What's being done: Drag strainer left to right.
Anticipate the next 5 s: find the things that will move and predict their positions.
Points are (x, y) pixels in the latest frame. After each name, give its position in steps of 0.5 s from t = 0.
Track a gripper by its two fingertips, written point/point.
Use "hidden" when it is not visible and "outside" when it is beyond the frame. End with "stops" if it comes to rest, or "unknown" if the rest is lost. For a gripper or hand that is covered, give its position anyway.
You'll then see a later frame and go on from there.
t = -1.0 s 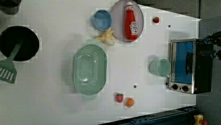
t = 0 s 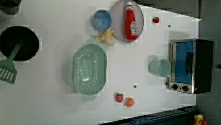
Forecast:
green oval strainer: (89, 70) (89, 70) (89, 70) (90, 70) (96, 71) (97, 71) (101, 70) (118, 68) (130, 63) (137, 64) (144, 64)
black robot gripper: outside (141, 67)/(154, 83) (100, 70)/(109, 87) (89, 65)/(93, 83) (95, 62)/(98, 78) (98, 60)/(100, 77) (105, 62)/(106, 78) (119, 61)/(120, 76) (132, 56)/(132, 71) (139, 57)/(140, 71) (147, 57)/(148, 71)

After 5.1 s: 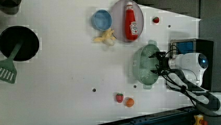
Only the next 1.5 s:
black robot gripper: (148, 57)/(150, 71) (155, 59)/(161, 72) (185, 58)/(192, 74) outside

